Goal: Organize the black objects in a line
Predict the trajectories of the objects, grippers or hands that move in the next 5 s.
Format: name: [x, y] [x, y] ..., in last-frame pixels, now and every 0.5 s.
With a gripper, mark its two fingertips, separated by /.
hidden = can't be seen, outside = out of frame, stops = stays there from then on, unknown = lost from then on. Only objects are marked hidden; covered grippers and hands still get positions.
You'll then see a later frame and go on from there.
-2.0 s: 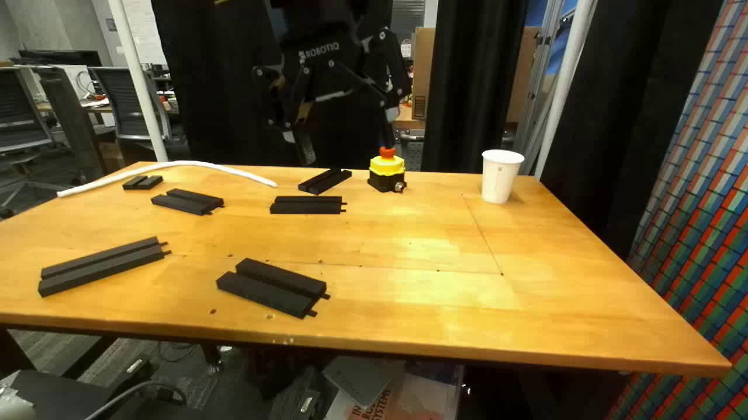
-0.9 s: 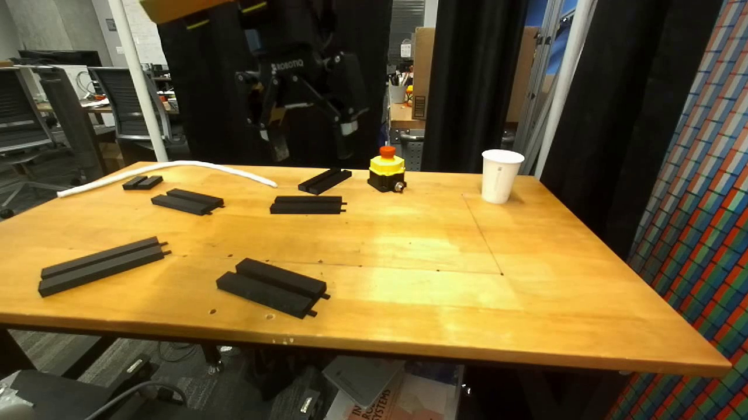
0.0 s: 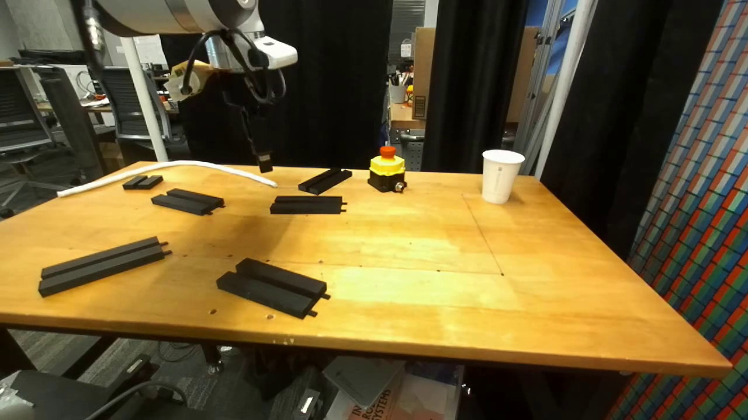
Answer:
black track piece: [307, 205] [307, 205] [307, 205] [307, 205] [307, 205] [296, 205] [273, 205] [249, 205] [242, 193] [198, 189] [151, 206]
gripper: [268, 171]/[259, 154] [280, 188]/[283, 168] [276, 206]/[283, 187] [280, 214]/[289, 196] [294, 212]/[302, 194] [296, 216]/[303, 200] [290, 212]/[295, 200] [241, 213]/[246, 202] [231, 204]/[240, 193] [185, 199]/[191, 186] [136, 216]/[146, 202]

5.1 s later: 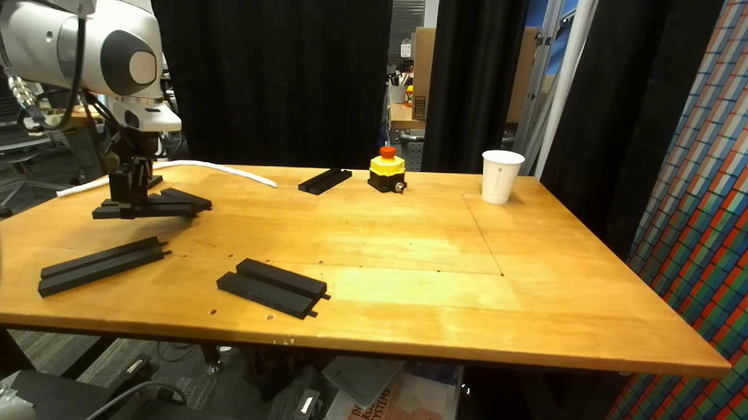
black track piece: [145, 209] [147, 225] [152, 228] [158, 226] stops
black track piece: [178, 203] [178, 203] [178, 203] [178, 203] [178, 203] [178, 203] [178, 203] [177, 203] [174, 202] [205, 187] [234, 177]
gripper: [131, 218]/[141, 204] [128, 239]/[141, 225] [142, 238]/[153, 223] [145, 235]/[158, 217] [140, 208]/[155, 190] [161, 195]/[182, 179] [168, 211]/[193, 195] [159, 213]/[187, 198] [166, 209]/[187, 197] [191, 200]/[207, 187] [235, 179]/[243, 167]

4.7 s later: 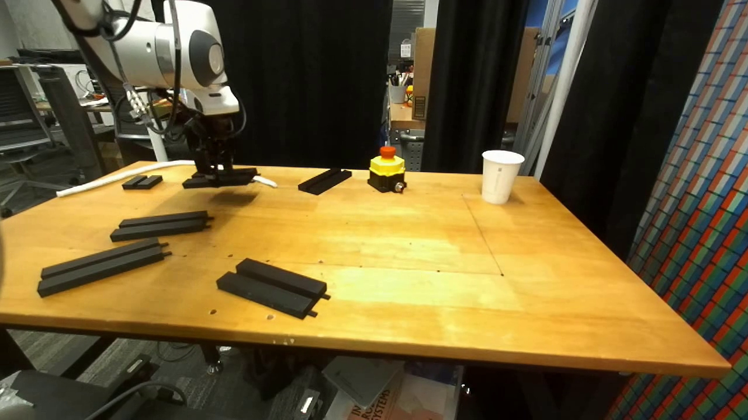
black track piece: [161, 225] [161, 225] [161, 225] [160, 226] [158, 226] [153, 227] [148, 228] stops
black track piece: [221, 178] [243, 176] [248, 191] [248, 204] [241, 211] [237, 214] [232, 215] stops
gripper: [216, 187]/[228, 174] [247, 184]/[251, 172] [261, 202]/[260, 190] [252, 214]/[250, 201] [244, 222]/[244, 208] [240, 224]/[240, 210] [233, 223]/[234, 209] [234, 225]/[234, 211] [232, 224]/[233, 210] [220, 209]/[219, 190] [170, 179]/[164, 162]

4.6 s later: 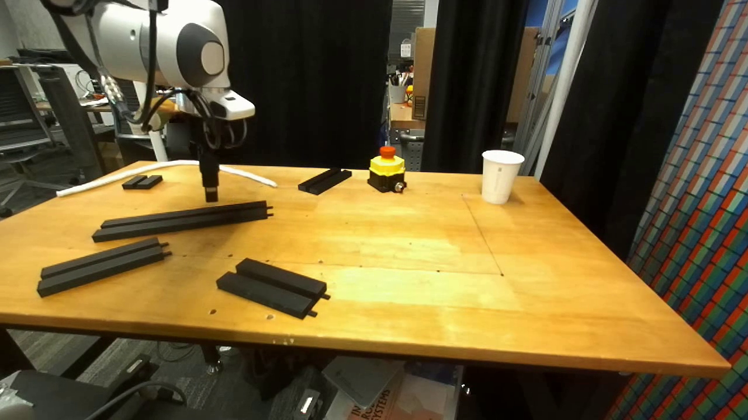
black track piece: [103, 266] [103, 266] [103, 266] [103, 266] [103, 266] [106, 263] [109, 260] [149, 239] [214, 206] [279, 174] [293, 179]
gripper: [213, 201]/[211, 183] [159, 181]/[152, 164] [109, 220]/[108, 200] [97, 251]/[101, 229] [110, 266]/[113, 242] [115, 274]/[118, 249] [118, 268]/[120, 249] [145, 254]/[147, 235] [224, 215]/[221, 199] [291, 179]/[285, 167] [304, 183]/[298, 172]

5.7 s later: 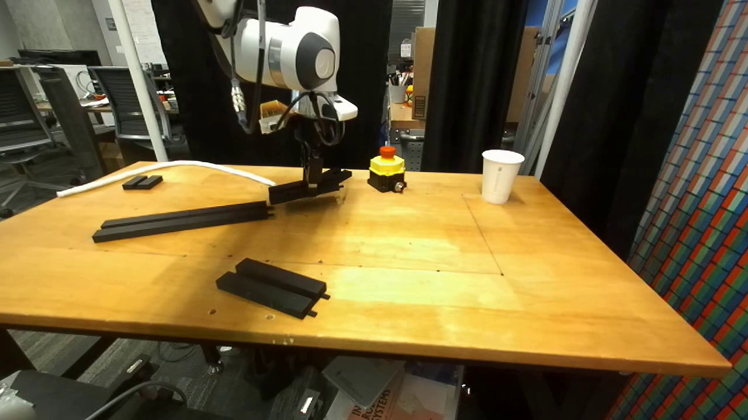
black track piece: [305, 190] [302, 194] [302, 199] [300, 202] [299, 204] [297, 204] stops
gripper: [313, 197]/[309, 185] [310, 200]/[306, 189] [310, 205]/[306, 194] [313, 208]/[310, 197] [309, 211]/[306, 200] [307, 211]/[304, 199] [306, 211]/[301, 198] stops

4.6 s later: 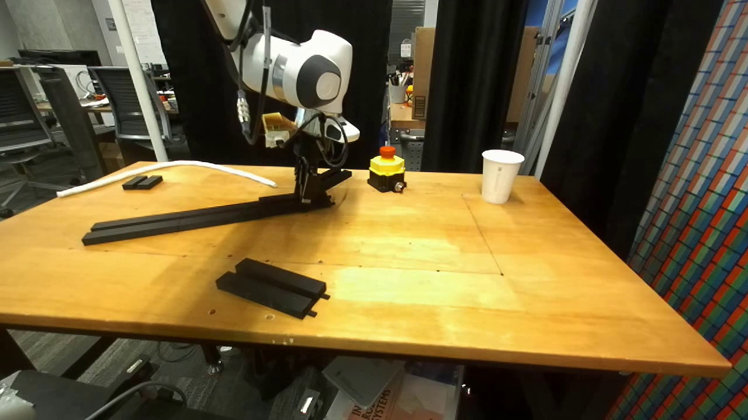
gripper: [304, 211]/[299, 199] [302, 213]/[297, 199] [301, 213]/[297, 200] [300, 215]/[295, 202] [297, 216]/[292, 204] [295, 216]/[291, 203] [294, 215]/[291, 203] [290, 219]/[283, 201] [272, 194]/[268, 177] [219, 190]/[236, 176] [183, 229]/[223, 212]

